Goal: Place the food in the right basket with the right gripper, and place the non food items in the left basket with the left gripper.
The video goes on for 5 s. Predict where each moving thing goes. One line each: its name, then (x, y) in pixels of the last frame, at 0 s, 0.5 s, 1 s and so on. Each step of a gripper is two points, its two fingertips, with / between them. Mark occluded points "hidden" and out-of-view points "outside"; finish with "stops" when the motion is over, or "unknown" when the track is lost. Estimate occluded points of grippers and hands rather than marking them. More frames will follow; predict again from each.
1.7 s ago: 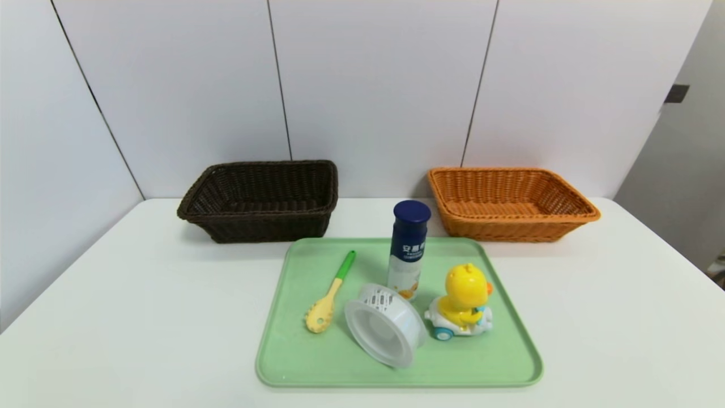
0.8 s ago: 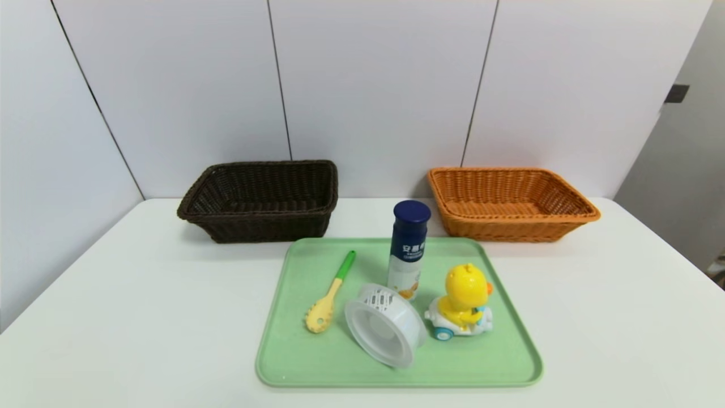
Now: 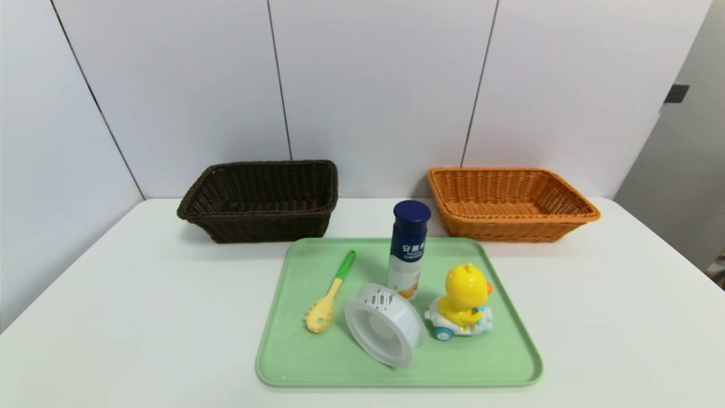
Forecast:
robot's left gripper: outside outside/(58, 328) (61, 255)/(132, 260) (128, 240)/(183, 247) (179, 235)/(217, 253) (247, 232)/(271, 269) (306, 253)/(325, 304) (333, 276)/(344, 344) (349, 276)/(358, 340) (360, 268)/(370, 325) (368, 275)/(374, 332)
robot's right gripper: outside outside (674, 292)/outside (633, 289)/(686, 276) (604, 284)/(646, 261) (580, 283)/(621, 260) (573, 279)/(611, 252) (574, 280)/(610, 249) (581, 287)/(616, 255) (585, 294)/(620, 261) (586, 295)/(622, 262)

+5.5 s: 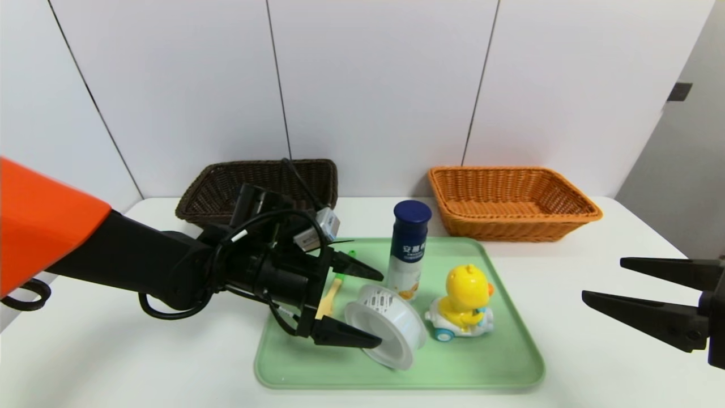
white plastic strainer cup: (385, 325) (385, 325) (385, 325) (386, 326) (387, 326) (384, 313) (342, 243) (265, 165) (220, 154) (212, 170) (220, 184)
robot's left gripper: (379, 280)/(378, 338) (386, 285)/(381, 343) (389, 291)/(382, 351) (397, 297)/(390, 358) (398, 312)/(395, 340) (396, 310)/(394, 330) (356, 239)/(355, 258) (268, 144)/(274, 152) (215, 145)/(226, 149) (209, 164)/(221, 167) (217, 178)/(229, 181)

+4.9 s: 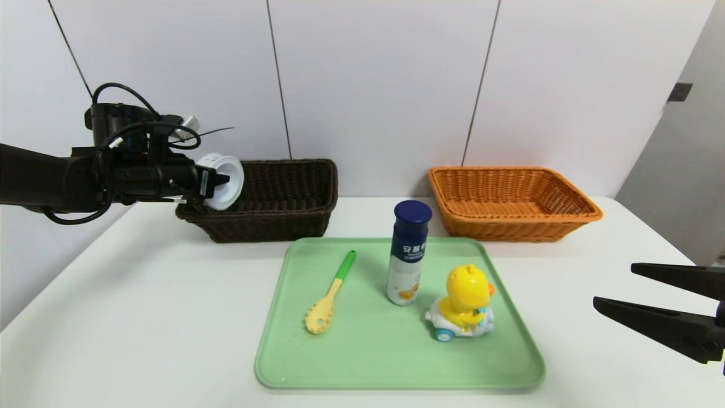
white plastic strainer cup: (217, 181) (223, 191) (223, 195) (223, 195) (223, 195) hidden (223, 195) stops
robot's left gripper: (215, 175)/(228, 178) (215, 180)/(235, 184) (197, 156)/(231, 163) (163, 119)/(207, 126) (186, 165)/(233, 178) (243, 230)/(296, 253) (288, 251)/(346, 266) (311, 259)/(366, 272) (310, 266)/(363, 278) (303, 266)/(356, 274) (303, 268)/(355, 277)
robot's right gripper: (597, 305)/(632, 271) (597, 304)/(632, 271) (597, 303)/(632, 270) (599, 303)/(634, 269) (603, 303)/(637, 271) (601, 309)/(635, 276) (599, 317)/(634, 284) (597, 322)/(632, 291) (599, 331)/(634, 298) stops

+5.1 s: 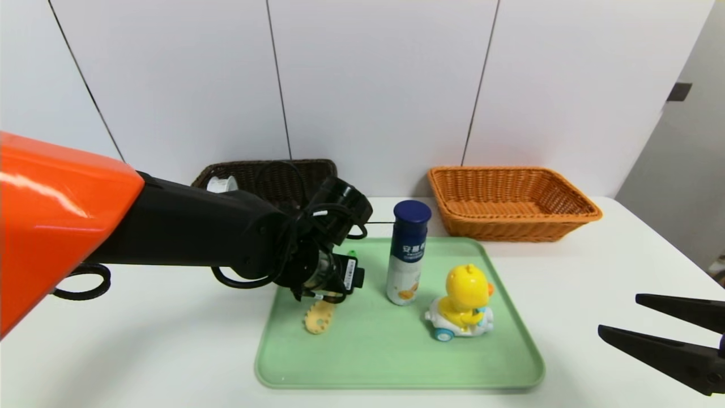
yellow pasta spoon with green handle: (328, 297) (328, 297) (328, 297) (328, 297) (324, 293) (309, 270) (276, 230) (267, 200) (257, 179) (254, 173) (256, 173)
robot's left gripper: (303, 269)/(356, 278) (309, 275)/(361, 283) (308, 278)/(360, 286) (316, 280)/(349, 286) (330, 282)/(334, 282) (322, 259)/(326, 260) (295, 219)/(299, 220) (278, 181)/(280, 183) (278, 172)/(280, 176) (268, 160)/(269, 163) (273, 163)/(275, 166)

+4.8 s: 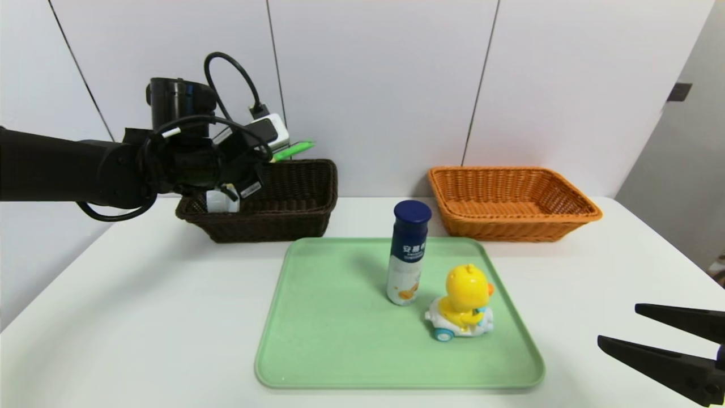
yellow pasta spoon with green handle: (255, 169) (258, 180) (267, 213) (267, 213) (266, 213) (266, 213) hidden (266, 213) stops
robot's left gripper: (271, 159)/(273, 162) (277, 169)/(278, 172) (271, 154)/(286, 180) (251, 105)/(287, 128) (245, 150)/(292, 157) (236, 202)/(290, 219) (304, 262)/(356, 311) (384, 301)/(436, 379) (425, 308)/(471, 389) (437, 312)/(477, 388) (440, 309)/(479, 379)
robot's right gripper: (601, 344)/(636, 311) (600, 343)/(635, 311) (599, 340)/(634, 309) (600, 339)/(635, 308) (602, 335)/(637, 304) (603, 335)/(638, 304) (606, 335)/(641, 303) (606, 337)/(642, 305) (611, 342)/(648, 311) stops

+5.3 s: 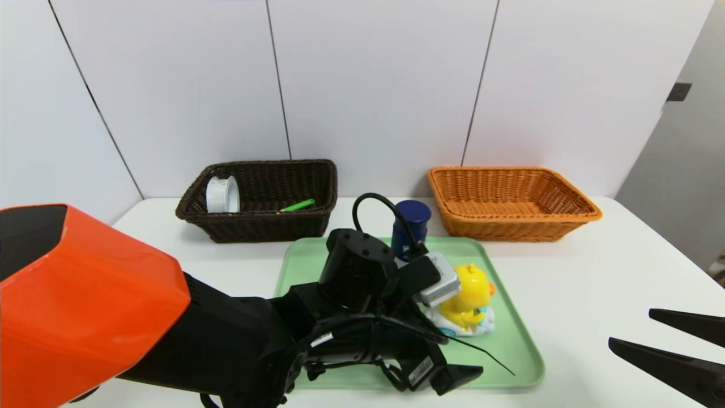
yellow duck toy: (463, 305) (463, 305) (464, 305) (470, 305) (473, 305) (473, 305) (473, 305) (473, 305) (473, 305) (480, 305) (492, 305)
robot's left gripper: (438, 301)/(478, 366) (438, 298)/(478, 361) (441, 298)/(481, 361) (445, 299)/(484, 360) (449, 298)/(489, 357) (454, 292)/(494, 350) (463, 295)/(503, 354) (467, 296)/(507, 354) (472, 291)/(513, 348) (477, 299)/(506, 339) (481, 305)/(501, 332)

